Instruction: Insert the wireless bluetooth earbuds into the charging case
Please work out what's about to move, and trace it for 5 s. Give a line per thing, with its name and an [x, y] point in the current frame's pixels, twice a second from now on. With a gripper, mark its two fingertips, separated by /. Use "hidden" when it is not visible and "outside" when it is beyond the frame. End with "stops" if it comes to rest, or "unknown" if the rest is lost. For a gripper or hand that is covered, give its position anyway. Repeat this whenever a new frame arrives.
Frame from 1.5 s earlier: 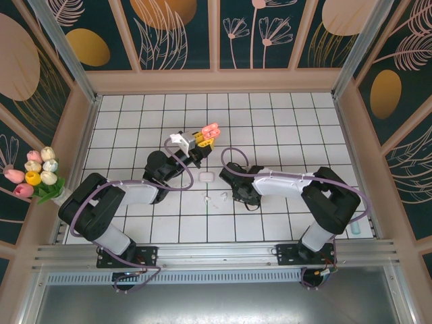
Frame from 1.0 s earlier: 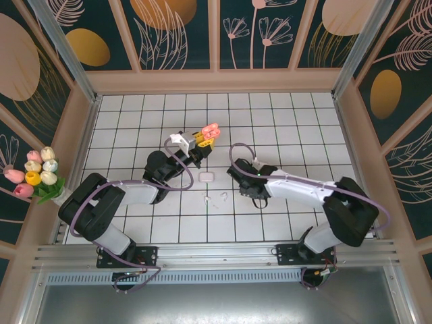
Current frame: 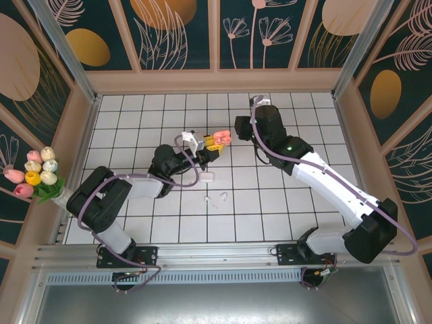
robot's right gripper: [240, 119]/[246, 119] [231, 124]/[237, 122] [230, 127]/[236, 125] [229, 131]/[234, 129] [228, 131]/[233, 129] [229, 132]/[234, 130] [229, 133]/[234, 131] [227, 134]/[233, 132] [226, 133]/[234, 130] [226, 133]/[236, 129] [226, 132]/[236, 128]

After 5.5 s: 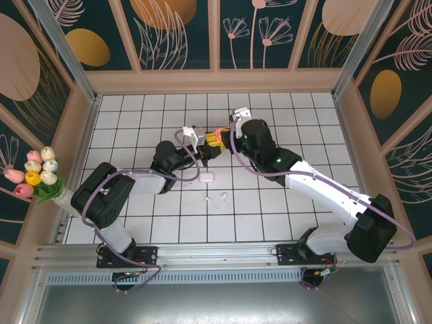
robot's right gripper: [225, 131]/[235, 127] [226, 129]/[236, 126] [225, 129]/[236, 126] [223, 128]/[233, 125] [233, 119]/[242, 118] [248, 113]/[252, 113] [242, 121]/[243, 121] [235, 126]/[236, 126] [236, 128]/[237, 128] [238, 128]/[239, 129] [240, 128]/[241, 128]

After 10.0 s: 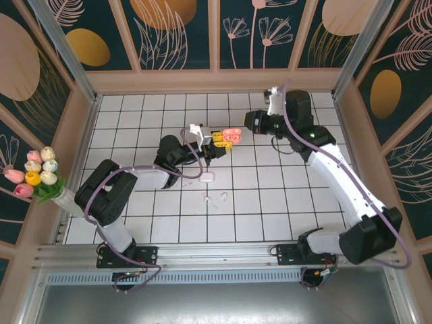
pink charging case: [232, 136] [233, 137] [233, 139] [240, 130] [239, 131] [237, 134] [235, 138] [234, 140] [234, 140] [234, 140] hidden
robot's left gripper: [230, 138]/[231, 142] [230, 137]/[232, 142] [232, 137]/[233, 142] [236, 129]/[238, 133] [238, 128]/[241, 130] [231, 137]/[235, 138] [199, 129]/[214, 128] [149, 107]/[170, 101] [141, 111]/[162, 102] [144, 112]/[165, 103] [147, 120]/[166, 111]
robot's right gripper: [243, 118]/[246, 119] [228, 116]/[231, 117] [232, 129]/[235, 129] [255, 125]/[261, 127] [255, 147]/[264, 152] [245, 151]/[257, 156] [229, 160]/[246, 164] [203, 171]/[222, 172] [200, 174]/[219, 175] stops

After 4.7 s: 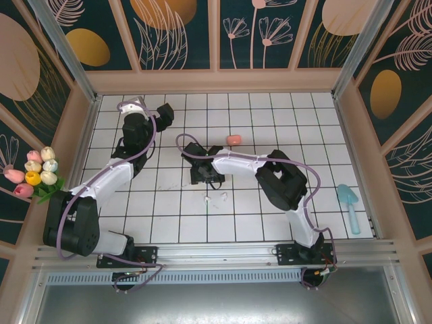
white charging case: hidden hidden hidden [225, 142] [220, 139] [217, 137] [213, 137] [211, 138] [212, 138] [214, 138] [217, 138]
robot's left gripper: [145, 114]/[166, 105] [148, 123]/[167, 114] [154, 131]/[171, 123] [188, 140]/[197, 140] [204, 151]/[210, 152] [206, 142]/[212, 143] [207, 136]/[213, 137] [210, 136]/[213, 137] [210, 136]/[212, 136] [218, 140]/[219, 141] [222, 138]/[222, 139]
robot's right gripper: [199, 179]/[217, 177] [202, 177]/[216, 175] [217, 167]/[230, 170] [224, 142]/[235, 150] [217, 132]/[225, 142] [214, 129]/[221, 140] [208, 130]/[215, 141] [207, 130]/[214, 141] [207, 129]/[214, 141] [236, 124]/[247, 131] [232, 141]/[241, 143]

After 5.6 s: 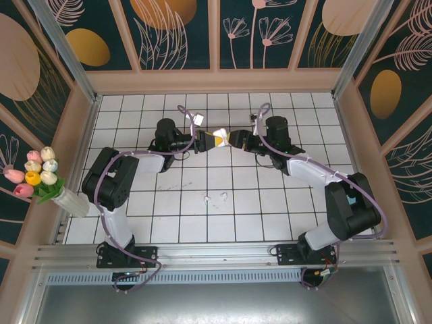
white charging case: [220, 137] [221, 135] [221, 135] [221, 134] [225, 127] [229, 125] [230, 133] [225, 143] [222, 146] stops
robot's left gripper: [221, 139]/[222, 140] [221, 136]/[222, 137] [221, 136]/[222, 138] [221, 136]/[222, 138] [221, 133]/[222, 136] [218, 118]/[224, 127] [219, 125]/[224, 134] [219, 136]/[222, 143] [219, 142]/[221, 147] stops
robot's right gripper: [228, 137]/[235, 139] [238, 140]/[244, 142] [228, 140]/[232, 141] [227, 136]/[229, 136] [227, 134]/[228, 134] [238, 126]/[238, 126] [236, 137]/[237, 137] [233, 143]/[233, 142] [229, 145]/[229, 144] stops

